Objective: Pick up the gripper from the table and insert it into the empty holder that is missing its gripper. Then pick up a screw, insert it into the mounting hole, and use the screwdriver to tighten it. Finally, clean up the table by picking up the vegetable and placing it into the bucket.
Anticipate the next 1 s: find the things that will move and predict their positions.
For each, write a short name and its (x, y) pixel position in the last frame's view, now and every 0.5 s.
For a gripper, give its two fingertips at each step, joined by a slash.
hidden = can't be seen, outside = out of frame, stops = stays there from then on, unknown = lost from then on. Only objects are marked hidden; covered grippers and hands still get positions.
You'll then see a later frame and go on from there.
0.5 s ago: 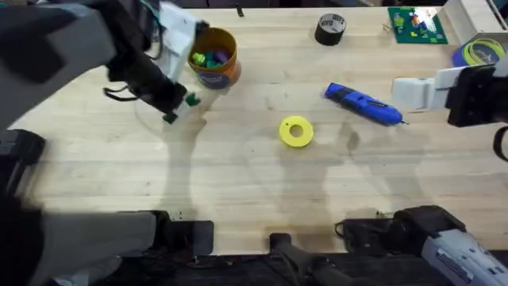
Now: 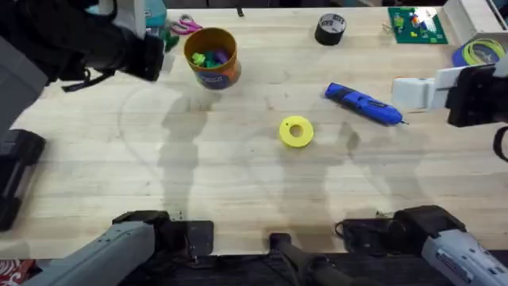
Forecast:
green toy vegetable: (169, 41) (204, 25) hidden
left gripper: (171, 52)/(167, 41) (206, 36)/(201, 27) (228, 42)/(225, 32)

